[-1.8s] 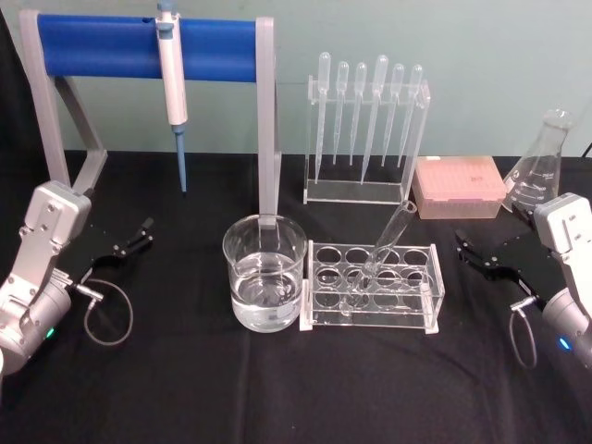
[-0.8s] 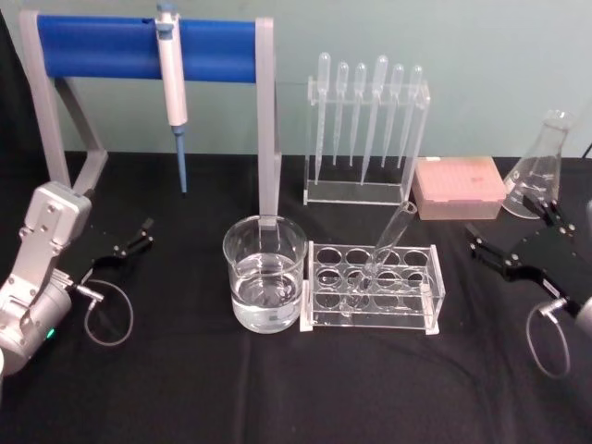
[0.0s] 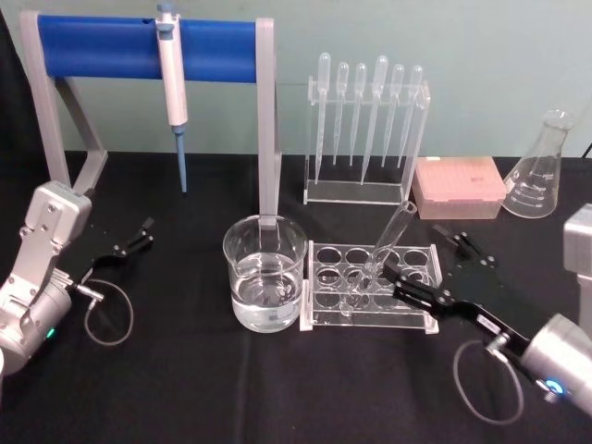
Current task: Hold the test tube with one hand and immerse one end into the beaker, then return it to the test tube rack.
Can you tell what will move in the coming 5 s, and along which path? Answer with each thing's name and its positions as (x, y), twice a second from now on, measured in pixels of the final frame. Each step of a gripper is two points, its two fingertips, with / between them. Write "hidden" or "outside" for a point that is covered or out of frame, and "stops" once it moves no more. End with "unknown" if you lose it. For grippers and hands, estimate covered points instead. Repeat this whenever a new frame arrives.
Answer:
glass test tube: (377, 258) (377, 258) (377, 258) (377, 260) (377, 262) (379, 251) (383, 222) (386, 198) (385, 191) (384, 184) (384, 179)
robot's right gripper: (386, 271)/(431, 236) (361, 247)/(407, 220) (360, 246)/(407, 220) (369, 239)/(396, 224) (379, 235)/(390, 229) (378, 233)/(389, 227) (374, 200)/(385, 192) (377, 166)/(387, 156) (374, 152)/(383, 142) stops

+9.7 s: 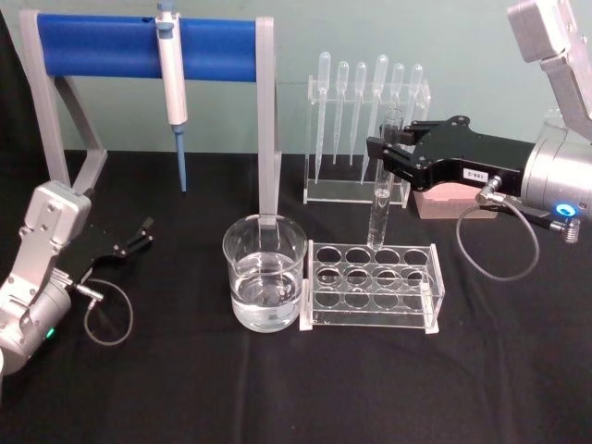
glass test tube: (384, 179) (384, 179) (384, 179) (377, 174) (332, 159) (288, 169) (270, 194) (265, 225) (266, 242) stops
robot's right gripper: (374, 150)/(384, 140) (375, 150)/(384, 140) (374, 150)/(384, 140) (371, 147)/(381, 138) (319, 125)/(328, 114) (263, 127)/(272, 116) (260, 179)/(269, 169) (249, 209)/(258, 199) (254, 219)/(262, 209) stops

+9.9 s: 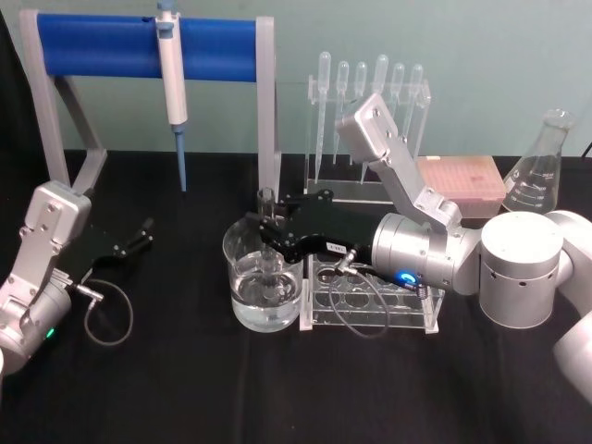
glass test tube: (268, 245) (268, 245) (267, 241) (265, 237) (286, 230) (323, 221) (359, 211) (372, 216) (370, 232) (367, 244) (365, 254)
robot's right gripper: (254, 223)/(263, 212) (254, 223)/(263, 212) (254, 223)/(263, 212) (254, 222)/(263, 212) (248, 179)/(257, 168) (280, 124)/(290, 112) (358, 166)/(369, 154) (358, 195)/(369, 184) (359, 207)/(370, 197) (359, 220)/(369, 211) (355, 232)/(365, 223)

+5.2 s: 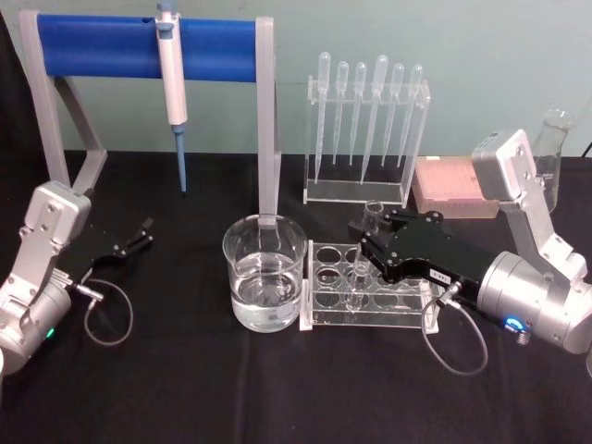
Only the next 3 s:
robot's right gripper: (355, 232)/(365, 223) (345, 239)/(370, 215) (374, 171)/(429, 136) (474, 166)/(541, 153) (489, 198)/(553, 190) stops

